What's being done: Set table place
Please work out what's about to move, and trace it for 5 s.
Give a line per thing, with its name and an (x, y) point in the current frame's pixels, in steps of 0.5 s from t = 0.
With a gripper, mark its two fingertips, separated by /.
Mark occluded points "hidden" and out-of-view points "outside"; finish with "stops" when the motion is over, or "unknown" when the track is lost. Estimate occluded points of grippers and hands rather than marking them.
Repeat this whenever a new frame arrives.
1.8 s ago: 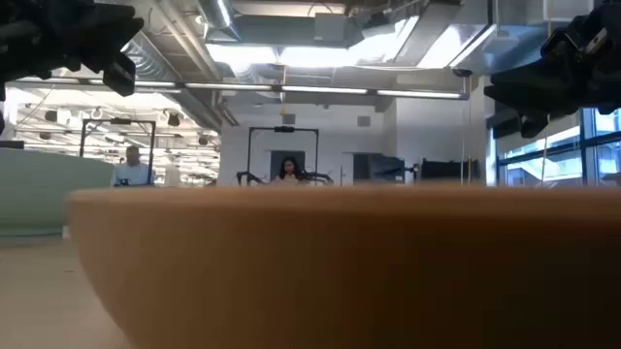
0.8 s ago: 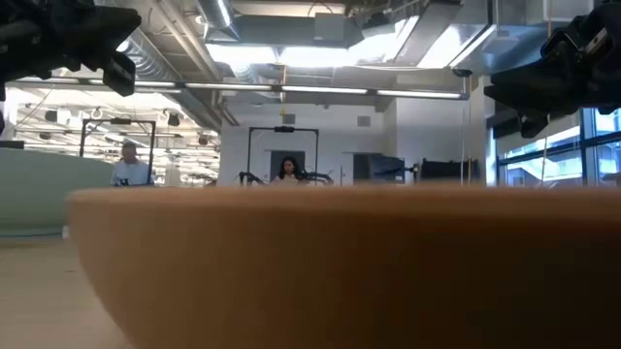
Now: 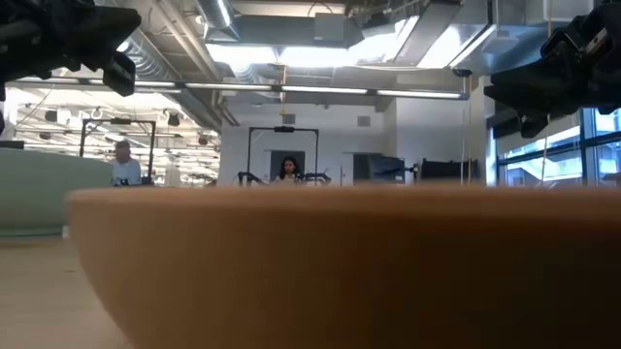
robot's left gripper: (140, 21)/(138, 18) (142, 22)/(136, 16) (149, 67)/(142, 63) (159, 48)/(156, 44) (157, 62)/(155, 60) (163, 56)/(163, 55) (149, 9)/(149, 9) (162, 25)/(162, 23) (151, 13)/(148, 7) (163, 36)/(163, 29) (163, 37)/(162, 33)
robot's right gripper: (489, 81)/(483, 91) (489, 81)/(483, 91) (483, 83)/(480, 95) (490, 78)/(485, 91) (498, 75)/(492, 89) (499, 63)/(491, 76) (497, 63)/(490, 76) (480, 46)/(475, 60) outside outside outside

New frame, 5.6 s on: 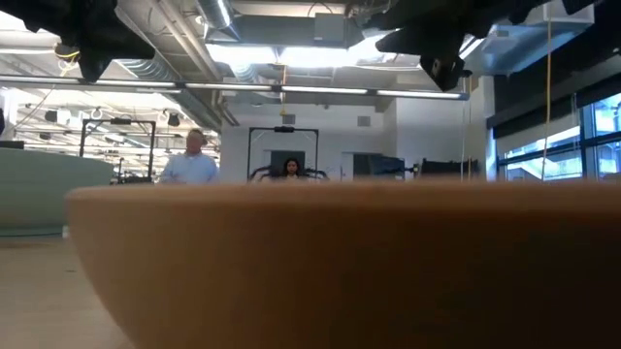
orange plate: (361, 268) (361, 268) (361, 268) (361, 268) (361, 268) (362, 266) (366, 261) (370, 255) (382, 242) (337, 162) (311, 164)
robot's left gripper: (154, 58)/(154, 56) (155, 56)/(155, 56) (156, 53)/(157, 51) (160, 47)/(160, 41) (164, 27)/(164, 20) (160, 34)/(160, 30) (158, 52)/(158, 50) (158, 56)/(158, 54) stops
robot's right gripper: (376, 29)/(375, 46) (358, 39)/(361, 54) (363, 51)/(365, 67) (380, 35)/(380, 50) (395, 156)/(396, 162) (405, 180)/(406, 186) (415, 203)/(414, 208) (418, 232)/(416, 234) (379, 206)/(379, 207) (316, 77)/(316, 77) (326, 148)/(326, 148)

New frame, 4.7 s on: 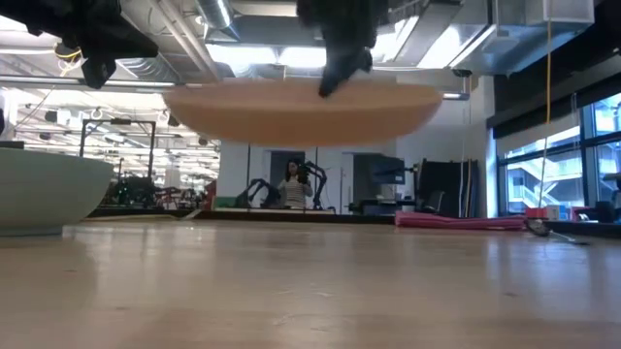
orange plate: (304, 113) (317, 198) (307, 221) (311, 223) (297, 222) stops
robot's left gripper: (158, 56)/(158, 54) (157, 61)/(157, 61) (158, 68)/(159, 65) (159, 69)/(159, 63) (159, 70)/(159, 63) (159, 69)/(159, 64) (163, 61)/(163, 58) (152, 79)/(152, 76) (133, 146)/(135, 141) (164, 95)/(164, 78) (115, 26)/(109, 7)
robot's right gripper: (322, 96)/(322, 96) (337, 179)/(337, 179) (331, 204)/(332, 204) (338, 212)/(339, 212) (331, 216)/(332, 216) (334, 215)/(339, 216) (313, 134)/(317, 140) (354, 84)/(352, 91) (394, 53)/(386, 57) (341, 37)/(339, 40) (312, 48)/(315, 52)

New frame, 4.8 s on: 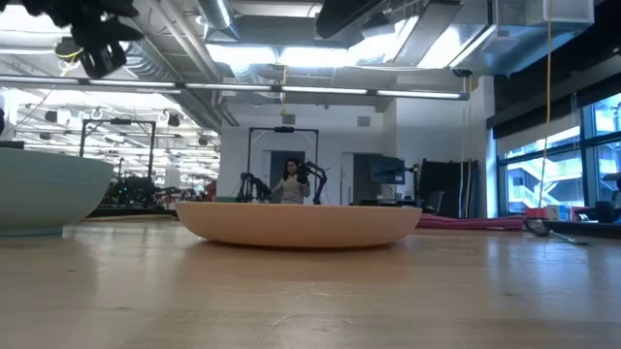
pale green bowl: (37, 191) (37, 191) (37, 191) (37, 191) (37, 191) (45, 190) (93, 172) (164, 141) (234, 111) (260, 125) (273, 158)
robot's left gripper: (141, 38)/(135, 19) (84, 71)/(77, 54) (59, 125)/(57, 115) (52, 153)/(52, 146) (50, 175)/(51, 171) (49, 190)/(49, 190) (73, 140)/(73, 140) (181, 73)/(181, 72) (258, 85)/(258, 84) (277, 107)/(277, 106) (305, 144)/(305, 144)
robot's right gripper: (321, 34)/(321, 39) (306, 64)/(311, 66) (308, 67)/(313, 69) (307, 67)/(312, 69) (307, 67)/(312, 69) (307, 67)/(314, 70) (311, 66)/(318, 69) (343, 35)/(348, 42) outside/(378, 11) outside (464, 63)/(460, 77)

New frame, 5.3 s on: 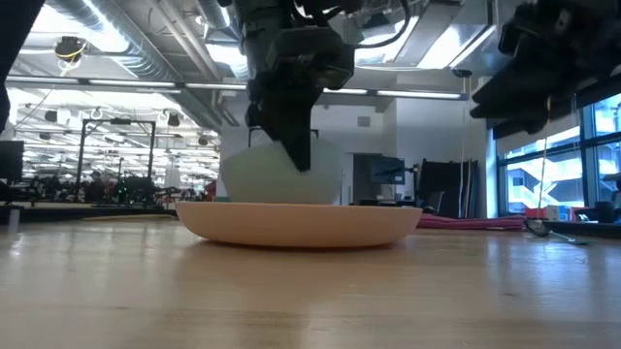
pale green bowl: (281, 179) (286, 181) (292, 183) (303, 184) stops
robot's left gripper: (301, 171)/(302, 171) (299, 176)/(299, 175) (298, 176)/(300, 175) (334, 158)/(340, 151) (326, 73)/(329, 70) (243, 41)/(246, 40) (163, 102)/(165, 102) (127, 159)/(127, 159) (161, 167)/(163, 167) (158, 168)/(168, 167) (155, 184)/(160, 185)
robot's right gripper: (472, 100)/(469, 113) (477, 124)/(476, 137) (476, 122)/(475, 135) (476, 122)/(475, 135) (476, 122)/(475, 135) (487, 115)/(484, 130) (484, 117)/(482, 132) (481, 117)/(480, 132) stops

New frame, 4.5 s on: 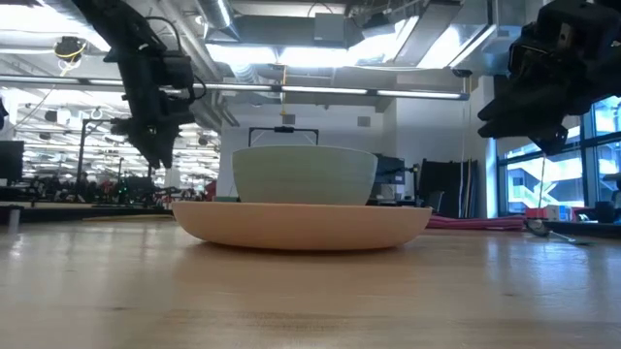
pale green bowl: (305, 184) (305, 184) (305, 184) (305, 184) (305, 184) (305, 184) (305, 184) (305, 184) (305, 184) (305, 184) (283, 179)
wooden fork: (130, 218) (130, 218) (130, 218) (130, 218) (130, 218) (131, 208) (137, 167) (139, 142) (126, 171) (114, 201) (119, 229)
robot's left gripper: (158, 168)/(168, 167) (155, 184)/(160, 185) (155, 199)/(161, 199) (156, 210)/(162, 210) (155, 216)/(162, 216) (160, 222)/(161, 223) (163, 165)/(163, 165) (161, 123)/(163, 123) (129, 181)/(130, 182) (153, 199)/(155, 199) (145, 224)/(150, 225)
robot's right gripper: (478, 118)/(477, 133) (478, 119)/(477, 133) (478, 119)/(477, 133) (477, 118)/(477, 132) (477, 118)/(477, 132) (477, 118)/(477, 132) (478, 119)/(478, 133) (503, 164)/(504, 176) (515, 179)/(514, 190) (529, 179)/(526, 189) (556, 193)/(550, 204)

